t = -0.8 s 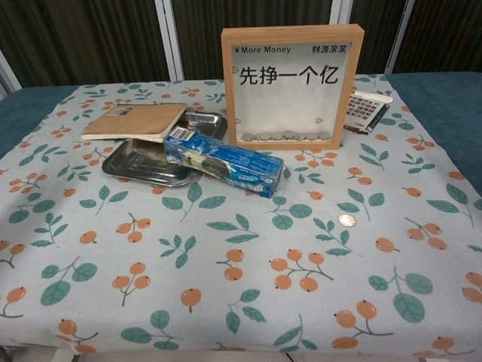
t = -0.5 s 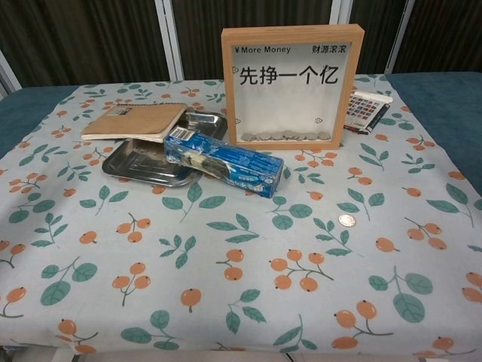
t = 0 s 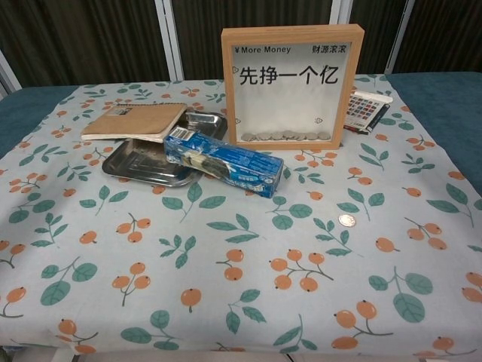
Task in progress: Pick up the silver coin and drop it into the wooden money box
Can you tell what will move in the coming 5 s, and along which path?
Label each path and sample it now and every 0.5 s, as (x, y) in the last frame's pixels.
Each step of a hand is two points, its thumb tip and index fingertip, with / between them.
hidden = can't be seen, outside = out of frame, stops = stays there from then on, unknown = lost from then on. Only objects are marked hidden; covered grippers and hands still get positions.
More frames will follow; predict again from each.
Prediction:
five-fingered robot hand: outside outside (410, 222)/(368, 147) (380, 233)/(356, 192) (366, 236)/(350, 207) (361, 233)/(346, 210) (358, 230)/(344, 213) (356, 227)/(346, 215) (353, 224)/(348, 216) (348, 223)/(342, 211) (345, 221)/(340, 209)

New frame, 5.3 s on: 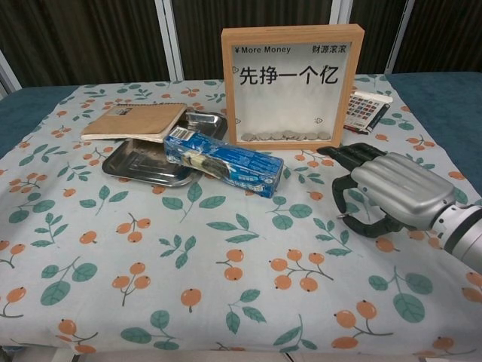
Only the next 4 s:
silver coin: (345, 216) (346, 213) (356, 157) hidden hidden (305, 12) (296, 23) (295, 62) (296, 123)
five-fingered robot hand: (344, 218)/(343, 212) (346, 215)/(346, 210) (357, 159)/(358, 154) outside outside (305, 13)/(307, 8) (296, 23)/(299, 18) outside outside

